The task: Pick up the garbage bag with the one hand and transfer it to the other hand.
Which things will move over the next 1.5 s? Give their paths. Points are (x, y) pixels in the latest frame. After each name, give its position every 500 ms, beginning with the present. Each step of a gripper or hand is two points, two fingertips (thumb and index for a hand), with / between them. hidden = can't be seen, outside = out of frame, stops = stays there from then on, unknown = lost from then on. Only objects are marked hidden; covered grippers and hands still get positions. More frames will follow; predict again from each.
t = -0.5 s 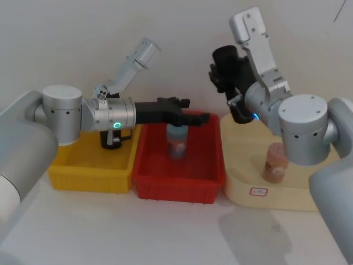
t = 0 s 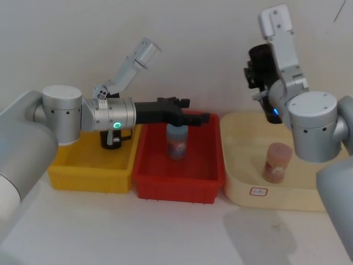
black garbage bag roll: (268, 84) (303, 90) (304, 110) (305, 131)
hand on the right: (247, 72)/(250, 64) (285, 75)/(289, 67) (289, 73)/(295, 66) (294, 71)/(300, 65)
robot's right gripper: (249, 61)/(269, 54) (288, 64)/(308, 60) (302, 66)/(322, 64) (300, 62)/(330, 60)

